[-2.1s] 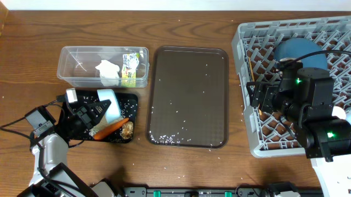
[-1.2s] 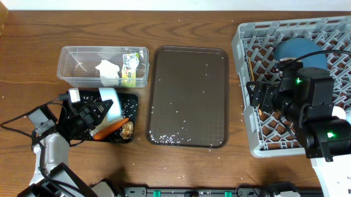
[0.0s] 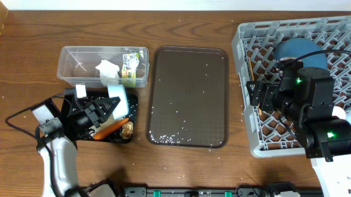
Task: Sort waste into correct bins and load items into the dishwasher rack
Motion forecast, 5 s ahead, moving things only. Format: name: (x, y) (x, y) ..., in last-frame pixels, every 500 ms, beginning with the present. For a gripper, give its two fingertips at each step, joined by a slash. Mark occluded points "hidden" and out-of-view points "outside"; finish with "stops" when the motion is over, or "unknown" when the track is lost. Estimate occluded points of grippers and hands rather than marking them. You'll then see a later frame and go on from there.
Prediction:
small light blue bowl: (118, 101) (117, 100) (117, 98) (116, 97) (114, 97) (113, 98) (117, 97) (139, 93) (185, 83) (230, 72) (262, 66)
robot's left gripper: (118, 98)/(119, 98) (115, 99)/(115, 99) (117, 95)/(117, 95) (116, 95)/(116, 95) (115, 94)/(115, 94) (113, 94)/(114, 94) (114, 95)/(114, 95) (139, 95)/(139, 95) (180, 74)/(180, 74) (240, 61)/(240, 61) (265, 60)/(265, 60)
robot's right gripper: (248, 83)/(271, 84) (248, 85)/(271, 86) (248, 86)/(271, 87) (248, 86)/(271, 87) (248, 85)/(271, 86) (248, 85)/(271, 86) (248, 84)/(271, 85) (248, 83)/(271, 84) (260, 79)/(283, 83) (292, 87)/(314, 100) (291, 89)/(313, 102)

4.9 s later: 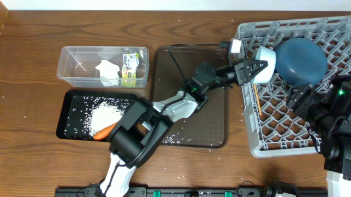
small light blue bowl: (264, 65) (257, 70) (252, 67) stops
robot's left gripper: (267, 61)/(267, 61) (259, 61)/(261, 59) (242, 57)/(250, 49) (220, 62)/(232, 53) (163, 71)/(190, 70) (100, 97)/(135, 95) (96, 97)/(132, 95) stops
robot's right gripper: (291, 88)/(313, 102) (290, 91)/(312, 104) (290, 92)/(312, 105) (290, 92)/(312, 105) (277, 88)/(301, 93) (248, 95)/(275, 90) (243, 98)/(269, 95) (247, 110)/(276, 97) (245, 125)/(274, 103) (236, 126)/(264, 110) (235, 123)/(263, 108)

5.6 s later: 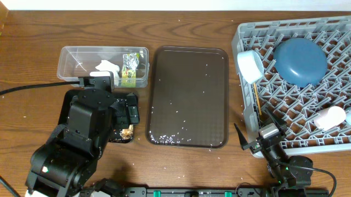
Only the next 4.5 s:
robot's left gripper: (96, 97)/(132, 95) (95, 97)/(131, 95) (73, 104)/(106, 96) (83, 116)/(113, 111) (93, 115)/(120, 110) stops

